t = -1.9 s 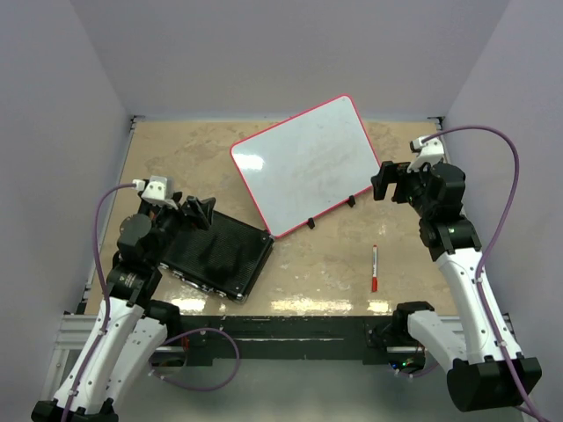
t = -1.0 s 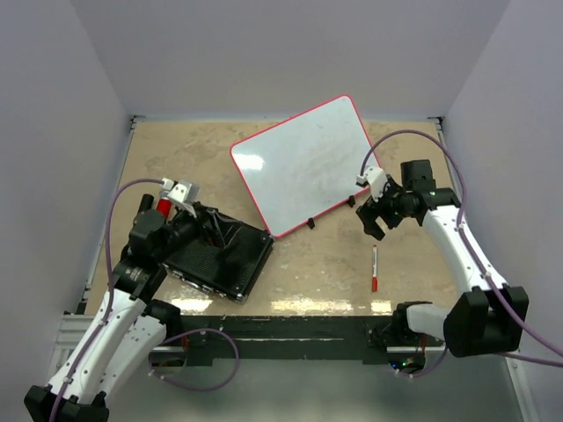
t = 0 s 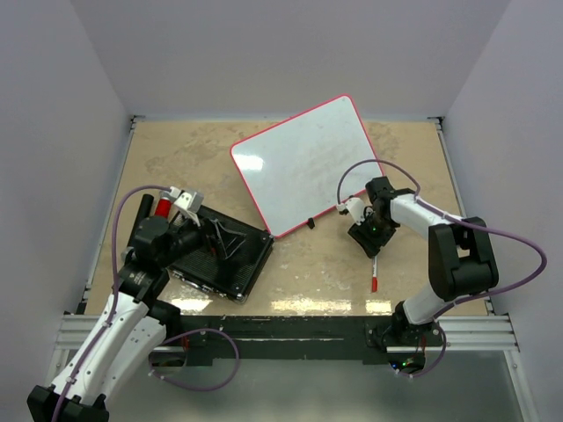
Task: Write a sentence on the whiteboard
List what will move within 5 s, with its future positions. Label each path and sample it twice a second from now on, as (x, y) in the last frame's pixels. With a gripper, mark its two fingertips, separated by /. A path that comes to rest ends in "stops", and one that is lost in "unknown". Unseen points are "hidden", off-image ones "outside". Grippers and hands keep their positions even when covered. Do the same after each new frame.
white marker pen: (375, 268) (378, 274) (389, 265) (382, 249) (382, 245) (385, 237) (367, 221) (358, 216) (358, 213) (355, 213) (347, 225)
red marker cap: (374, 284) (380, 289) (403, 276) (397, 258) (396, 254) (396, 246) (376, 235) (363, 234) (360, 231) (353, 230) (336, 239)
robot's left gripper: (226, 224)/(246, 234) (228, 224)/(247, 236) (236, 229)/(251, 242) (244, 234)/(258, 248) (246, 235)/(259, 249) (282, 251)/(295, 268) (312, 241)/(327, 258) (327, 235)/(342, 252) (350, 223)/(363, 231) (358, 227)/(358, 227) (334, 243)/(335, 244)
robot's right gripper: (370, 256)/(379, 244) (372, 261)/(379, 252) (370, 254)/(372, 251) (357, 239)/(363, 229) (363, 240)/(367, 234) (368, 233)/(369, 232) (355, 202)/(356, 201) (356, 195)/(357, 194) (355, 191)/(356, 190) (356, 190)/(356, 189) (356, 218)/(361, 198)

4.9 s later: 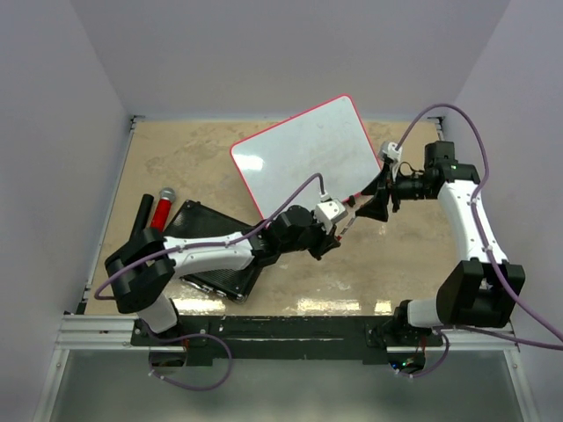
white marker pen: (348, 224) (339, 231) (334, 234) (332, 233) (332, 232) (332, 231) (335, 224) (343, 215) (349, 208) (353, 203) (354, 203)
red marker cap: (338, 238) (323, 241) (319, 243) (316, 242) (316, 241) (316, 240) hidden (289, 261) (288, 263) stops
robot's left gripper: (339, 241)/(339, 242) (323, 243)/(323, 245) (319, 245)/(320, 246) (318, 243)/(318, 244) (318, 242)/(318, 244) (318, 243)/(319, 244) (312, 235)/(312, 236) (285, 262)/(285, 263) (284, 262)/(290, 268) (274, 231)/(297, 248) (223, 185)/(253, 197)
robot's right gripper: (357, 212)/(363, 192) (341, 239)/(339, 220) (334, 240)/(332, 232) (332, 238)/(331, 233) (331, 239)/(330, 233) (330, 235)/(330, 233) (330, 228)/(329, 224) (346, 215)/(346, 212) (351, 205)/(352, 202) stops

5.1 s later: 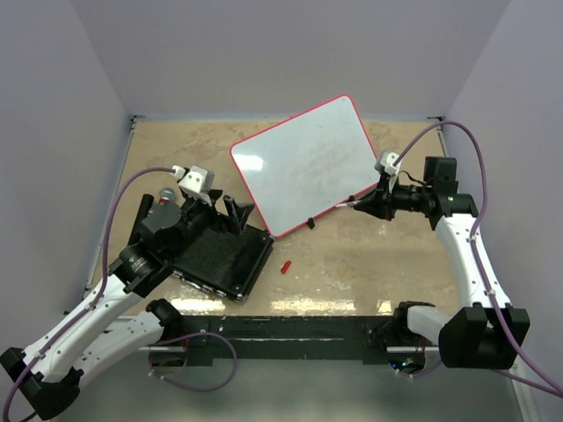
red-framed whiteboard: (308, 164) (308, 164) (308, 164) (308, 164) (308, 164) (308, 164) (308, 164) (308, 164) (308, 164) (309, 161) (311, 151)
white marker pen: (354, 203) (349, 187) (342, 192) (335, 196) (331, 196) (330, 195) (330, 197) (330, 201) (330, 204) (331, 202) (334, 195)
robot's left gripper: (223, 191)/(252, 203) (221, 195)/(249, 206) (215, 195)/(239, 202) (219, 197)/(241, 203) (214, 197)/(237, 206) (212, 196)/(235, 203) (219, 190)/(238, 192) (233, 176)/(245, 176) (245, 168)/(250, 168) (256, 161)/(256, 161) (258, 141)/(259, 141)
robot's right gripper: (355, 205)/(356, 202) (350, 190)/(351, 186) (334, 185)/(335, 181) (331, 189)/(332, 186) (333, 199)/(334, 196) (333, 196)/(334, 192) (331, 200)/(332, 197) (333, 201)/(333, 198) (332, 205)/(333, 202) (332, 205)/(333, 202) (336, 198)/(337, 195)

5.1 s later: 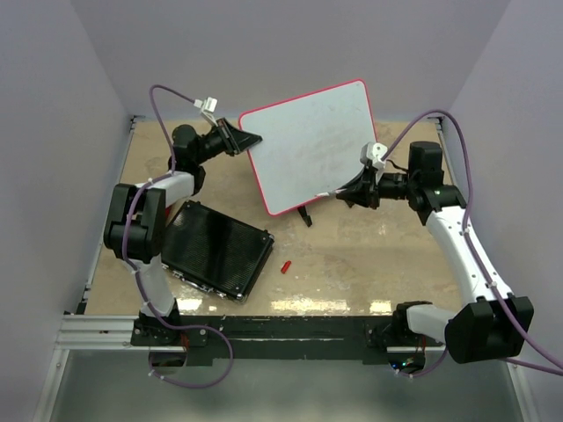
red-framed whiteboard: (311, 146) (335, 169) (339, 217) (337, 222) (333, 225) stops
white marker pen: (334, 193) (353, 183) (346, 209) (331, 218) (328, 222) (322, 222) (322, 222) (322, 222) (321, 223) (321, 222) (316, 216)
wire easel stand with black tips: (319, 195) hidden (312, 174) stops
robot's left gripper: (261, 136)/(261, 136) (283, 154)/(283, 154) (284, 210)/(284, 210) (284, 219)/(284, 219) (280, 226)/(280, 226) stops
robot's right gripper: (337, 194)/(338, 190) (354, 181)/(356, 177) (348, 209)/(349, 205) (332, 219)/(333, 215) (329, 224)/(329, 220) (322, 222)/(323, 218) (322, 223)/(322, 219) (322, 224)/(322, 220) (322, 225)/(322, 221) (321, 224)/(322, 220) (316, 219)/(317, 215)

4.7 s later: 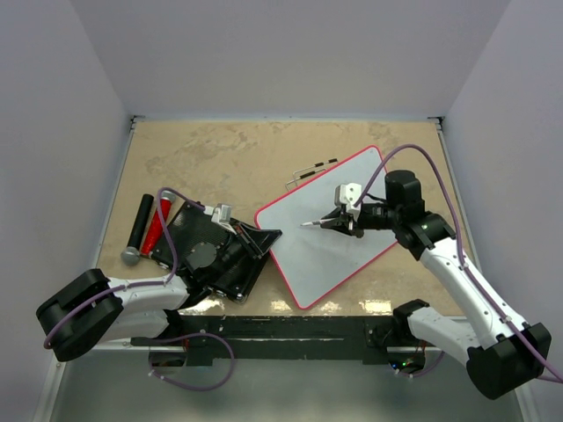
white marker pen: (321, 222) (313, 214) (310, 213) (310, 217) (315, 225) (313, 219) (312, 216) (315, 220) (318, 222) (318, 218) (318, 213)
robot's right gripper: (321, 223)/(322, 219) (313, 216)/(314, 212) (308, 213)/(308, 209) (309, 216)/(310, 212) (314, 227)/(314, 224) (311, 220)/(312, 216) (312, 211)/(313, 207) (312, 220)/(313, 216) (319, 224)/(319, 220) (315, 219)/(316, 215) (319, 213)/(320, 210)

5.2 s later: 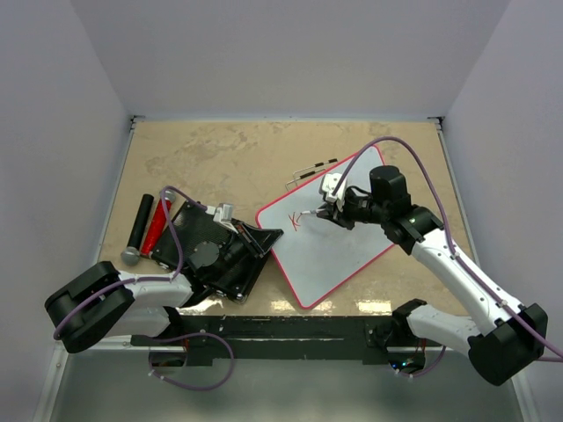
white marker pen: (320, 211) (317, 214) (318, 221) (322, 216) (325, 212) (325, 211) (325, 209) (324, 209) (325, 215) (332, 212) (331, 207)
robot's right gripper: (318, 212)/(320, 208) (315, 215)/(316, 211) (316, 222)/(317, 218) (322, 216)/(323, 213) (323, 213)/(324, 210) (325, 210)/(326, 207) (324, 209)/(325, 205) (321, 211)/(322, 207) (323, 216)/(324, 213) (330, 213)/(331, 209) (329, 207)/(331, 203)

